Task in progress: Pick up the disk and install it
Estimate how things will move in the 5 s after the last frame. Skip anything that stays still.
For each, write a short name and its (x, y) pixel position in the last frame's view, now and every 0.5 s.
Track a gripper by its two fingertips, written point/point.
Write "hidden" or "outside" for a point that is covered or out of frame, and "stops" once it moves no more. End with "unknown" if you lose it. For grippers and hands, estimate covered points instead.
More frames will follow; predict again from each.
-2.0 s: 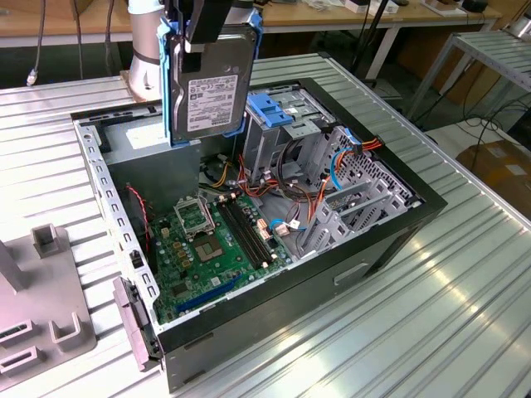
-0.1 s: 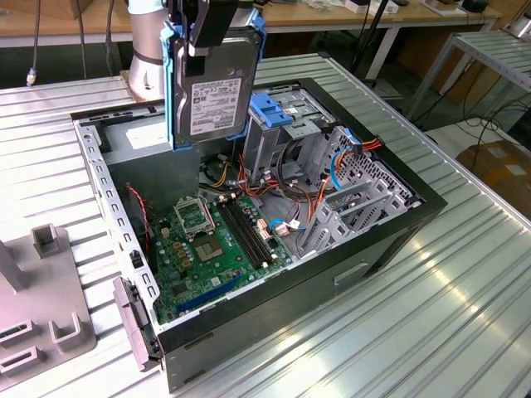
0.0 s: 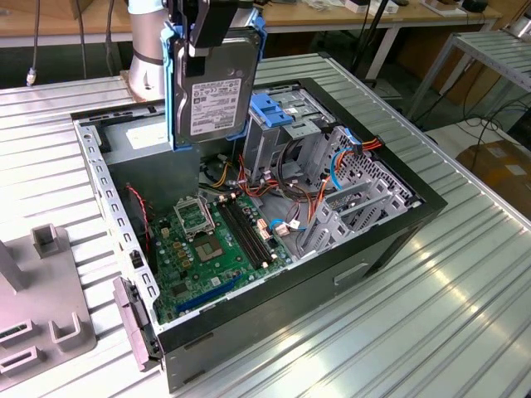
hard disk in blue caddy: (212, 87) (214, 89) (216, 91) (218, 92) (219, 94) (220, 96) (222, 99) (224, 102) (226, 104) (228, 106) (230, 108)
gripper: (186, 61)/(196, 74) (188, 63)/(198, 76) (189, 64)/(199, 78) (191, 66)/(201, 80) (192, 67)/(202, 82) (193, 69)/(203, 84) (196, 72)/(206, 86) (198, 74)/(208, 89) (200, 77)/(210, 92) (202, 79)/(212, 94) (204, 81)/(215, 96)

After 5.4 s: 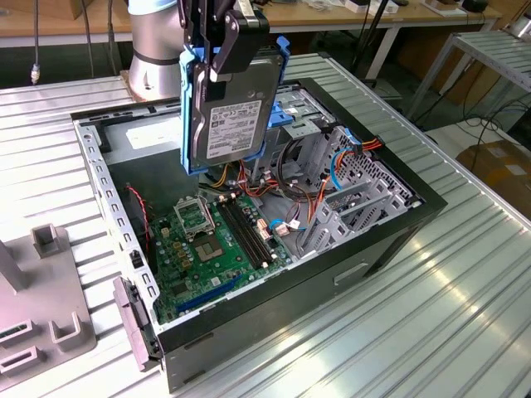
hard disk in blue caddy: (231, 109) (234, 112) (237, 114) (240, 116) (244, 120) (250, 125) (254, 130) (262, 133) (270, 136) (278, 136) (285, 135)
gripper: (205, 83)/(216, 98) (207, 84)/(218, 99) (209, 83)/(220, 99) (213, 88)/(225, 104) (218, 93)/(230, 109) (224, 99)/(236, 115) (229, 104)/(241, 121) (236, 109)/(248, 127) (247, 110)/(260, 127) (258, 110)/(271, 127) (266, 109)/(279, 126)

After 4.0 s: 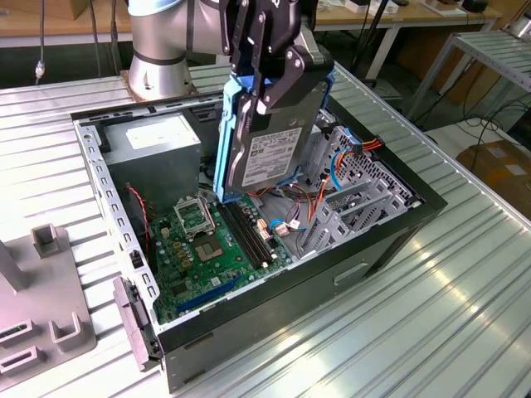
hard disk in blue caddy: (270, 136) (278, 136) (285, 135) (293, 135) (300, 134) (302, 135) (304, 136) (308, 140) (314, 146) (321, 147) (330, 148)
gripper: (247, 110)/(260, 127) (258, 110)/(271, 127) (266, 109)/(279, 126) (275, 109)/(288, 125) (281, 109)/(295, 125) (286, 111)/(300, 128) (286, 111)/(300, 128) (288, 113)/(302, 130) (295, 120)/(310, 137) (304, 121)/(319, 138) (314, 122)/(330, 139)

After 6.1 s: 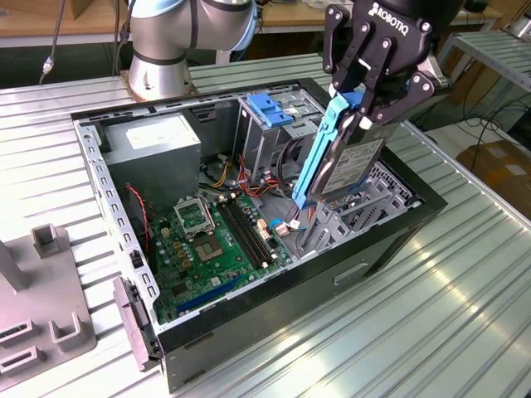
hard disk in blue caddy: (350, 148) (355, 148) (360, 147) (365, 147) (370, 146) (375, 146) (380, 147) (383, 149) (383, 151) (382, 153) (381, 155)
gripper: (337, 121)/(353, 138) (348, 121)/(364, 137) (357, 120)/(373, 136) (361, 119)/(376, 135) (361, 119)/(377, 135) (368, 118)/(384, 134) (373, 122)/(388, 137) (376, 122)/(391, 137) (375, 124)/(390, 139) (374, 125)/(390, 140) (373, 128)/(388, 143)

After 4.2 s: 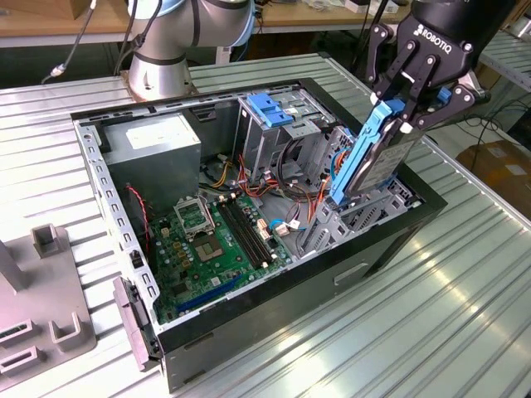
hard disk in blue caddy: (382, 152) (381, 154) (380, 155) (379, 157) (378, 159) (377, 160) (376, 162) (375, 163) (374, 166) (372, 169) (370, 172)
gripper: (375, 125)/(390, 140) (374, 126)/(389, 141) (373, 129)/(387, 144) (372, 130)/(386, 145) (371, 132)/(385, 147) (370, 133)/(385, 148) (369, 135)/(384, 150) (368, 137)/(383, 152) (367, 140)/(381, 154) (366, 143)/(379, 158) (364, 147)/(377, 161)

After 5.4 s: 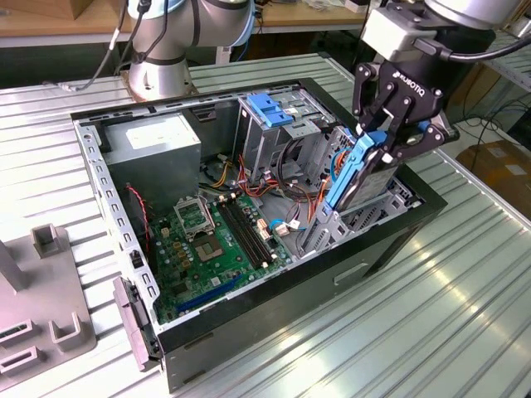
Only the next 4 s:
hard disk in blue caddy: (368, 176) (365, 179) (362, 183) (359, 187) (357, 190) (355, 194) (353, 197) (348, 206) (342, 218)
gripper: (361, 151)/(375, 165) (359, 156)/(372, 170) (356, 160)/(369, 175) (354, 165)/(366, 179) (352, 168)/(364, 182) (350, 172)/(362, 186) (348, 175)/(360, 189) stops

